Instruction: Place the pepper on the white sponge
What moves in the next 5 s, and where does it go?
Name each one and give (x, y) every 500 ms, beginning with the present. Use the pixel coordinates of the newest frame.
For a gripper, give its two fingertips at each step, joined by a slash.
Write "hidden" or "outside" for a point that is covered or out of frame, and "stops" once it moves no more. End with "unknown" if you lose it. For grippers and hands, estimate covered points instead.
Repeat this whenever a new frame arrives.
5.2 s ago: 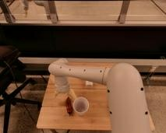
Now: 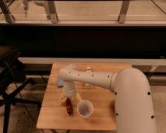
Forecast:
robot's right gripper: (80, 105)/(59, 103) (81, 105)/(59, 103) (81, 105)/(59, 103) (81, 105)/(59, 103) (81, 105)/(59, 103) (81, 105)/(59, 103) (81, 105)/(59, 104) (81, 105)/(59, 103) (78, 106)/(61, 105) (76, 106)/(63, 106) (75, 107)/(64, 106)

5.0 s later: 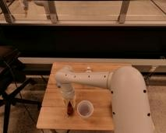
dark red pepper: (70, 107) (70, 105) (70, 103) (70, 101) (70, 99) (69, 97) (69, 95) (69, 92) (69, 90) (69, 88) (69, 86)
robot's right gripper: (75, 107)/(64, 106) (72, 107)/(66, 106) (72, 106)/(68, 106) (72, 104)/(64, 104) (67, 101)/(66, 101) (67, 99)/(65, 99) (66, 96)/(65, 96) (67, 93)/(66, 93) (72, 91)/(71, 91) (70, 88)/(69, 88) (68, 85)/(67, 85)

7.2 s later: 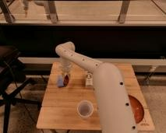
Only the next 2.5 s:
robot's right gripper: (65, 79)/(64, 79) (66, 78)/(65, 78) (66, 78)/(65, 78) (66, 78)/(64, 78) (64, 78)/(63, 78) (62, 79)/(60, 78)

